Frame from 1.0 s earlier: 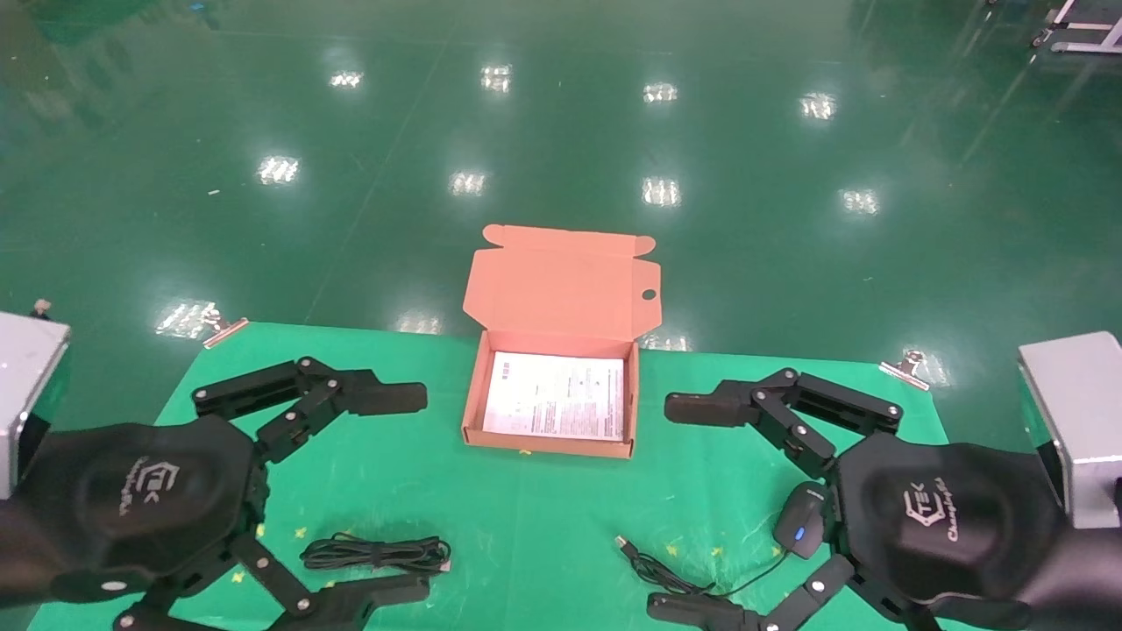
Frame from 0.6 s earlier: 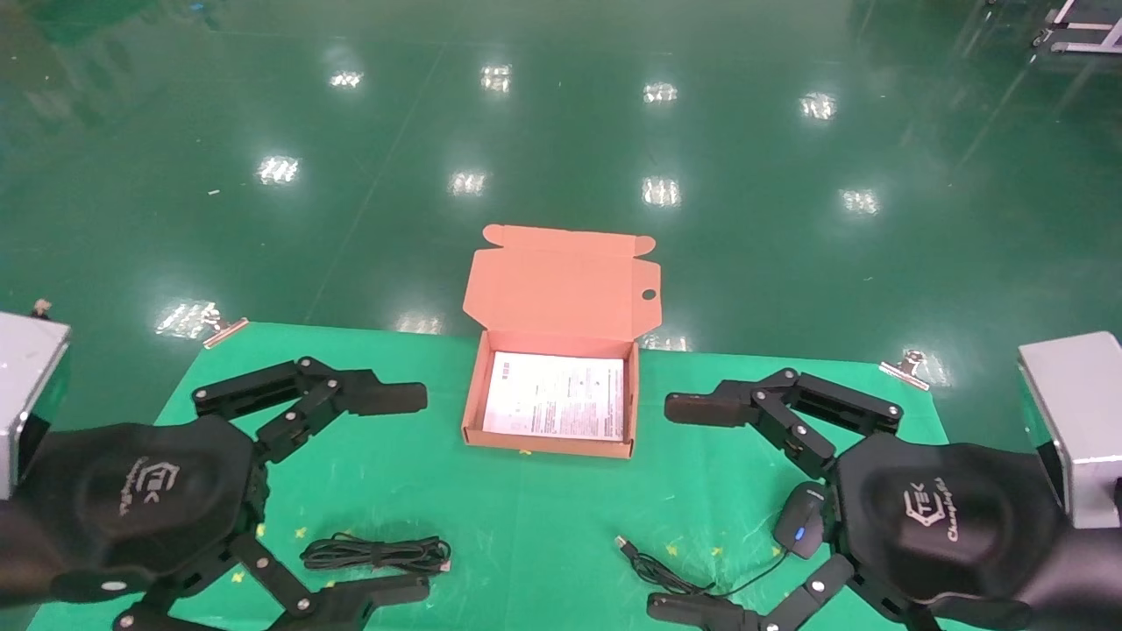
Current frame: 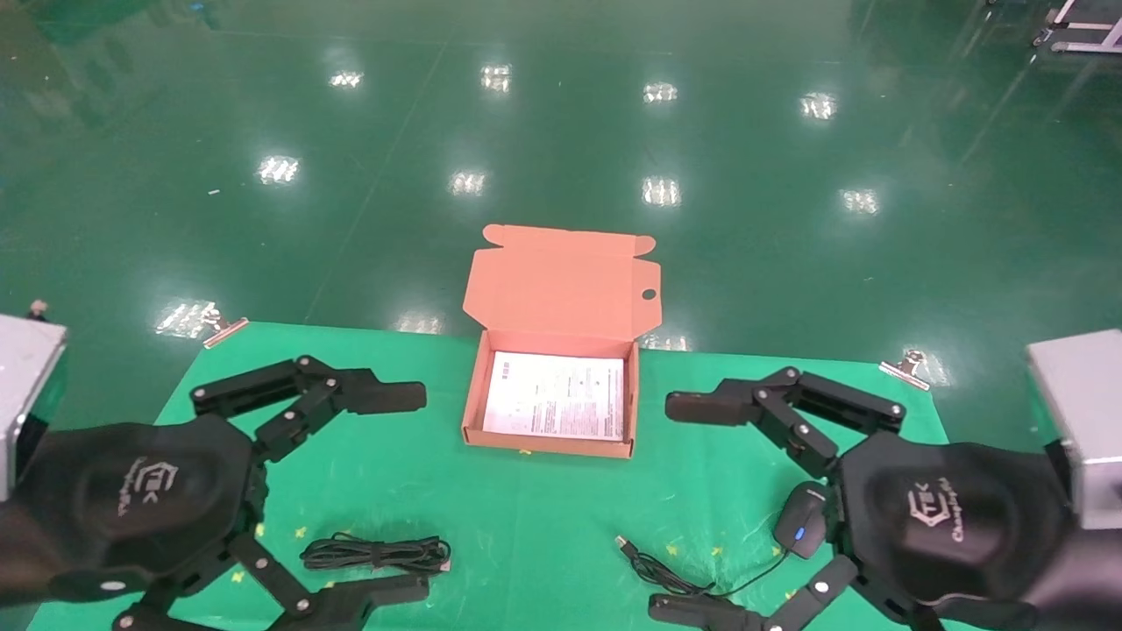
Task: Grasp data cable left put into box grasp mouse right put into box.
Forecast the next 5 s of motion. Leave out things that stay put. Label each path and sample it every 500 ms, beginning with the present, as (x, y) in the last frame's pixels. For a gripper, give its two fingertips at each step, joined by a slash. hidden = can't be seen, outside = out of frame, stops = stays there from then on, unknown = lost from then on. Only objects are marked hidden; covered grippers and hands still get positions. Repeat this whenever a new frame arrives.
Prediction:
coiled black data cable: (377, 554) (377, 554) (377, 554) (377, 554) (377, 554) (377, 554) (379, 554) (381, 554) (382, 553) (376, 534) (383, 382)
black wired mouse: (801, 521) (801, 521) (801, 521) (801, 521) (801, 521) (801, 521) (801, 521) (801, 521) (801, 521) hidden (728, 374)
robot's left gripper: (408, 582)/(411, 432) outside/(425, 545) outside/(390, 565) (368, 620)/(374, 544) (375, 599)/(370, 533) (363, 599)/(360, 533) (364, 595)/(362, 535) (367, 585)/(366, 548) (368, 573)/(368, 561) (363, 536)/(363, 530) (375, 389)/(374, 383)
robot's right gripper: (673, 572)/(679, 427) outside/(656, 545) outside/(703, 570) (715, 627)/(693, 547) (688, 614)/(671, 539) outside/(687, 558) (704, 629)/(688, 562) (698, 619)/(687, 573) (692, 604)/(689, 587) (714, 521)/(713, 514) (689, 286)/(690, 279)

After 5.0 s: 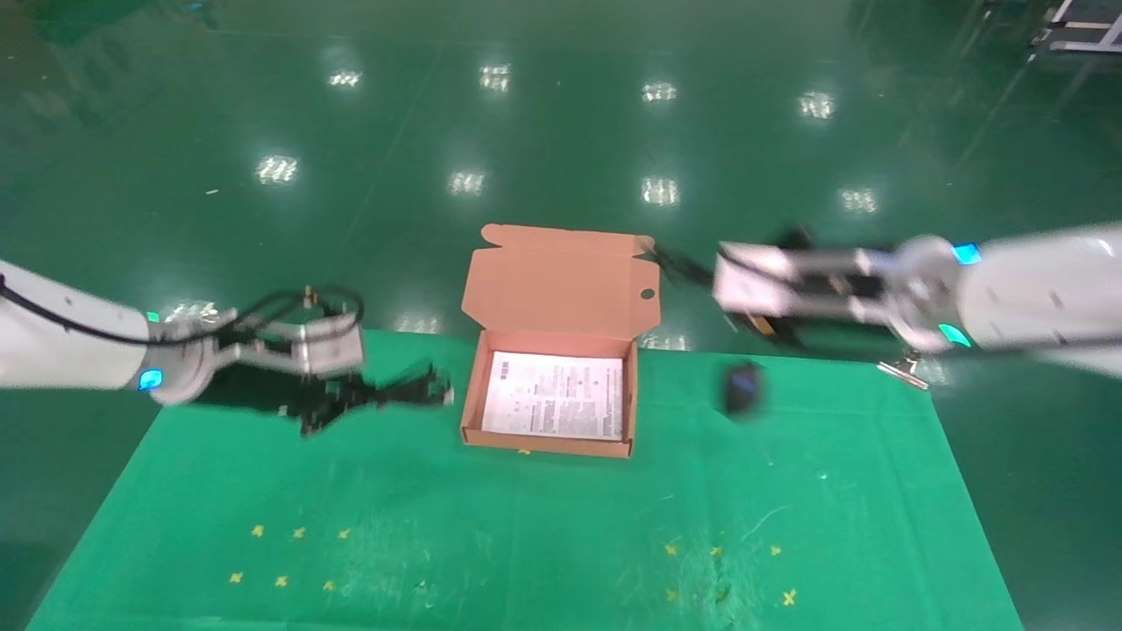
coiled black data cable: (380, 393) (417, 228) (366, 245) (307, 257) (296, 260) (298, 261) (382, 294) (487, 335) (551, 368) (552, 391) (554, 413)
black wired mouse: (740, 386) (556, 216) (598, 259) (541, 322) (524, 357) (517, 385) (520, 393) stops
robot's left gripper: (372, 400)/(371, 394) (396, 260)/(394, 254) (342, 259)/(340, 253) (275, 274)/(272, 269) (272, 277)/(270, 271) (272, 277)/(269, 272) (335, 290)/(333, 285) (478, 331)/(477, 326) (542, 376)/(542, 371) (545, 381)/(545, 373) (531, 308)/(528, 281)
robot's right gripper: (696, 302)/(697, 295) (580, 139)/(581, 131) (548, 156)/(549, 149) (499, 229)/(500, 222) (514, 321)/(515, 315) (531, 355)/(532, 349) (555, 343)/(558, 330) (660, 306)/(672, 269) (704, 310)/(724, 249) (707, 314)/(728, 245) (717, 246)/(740, 170)

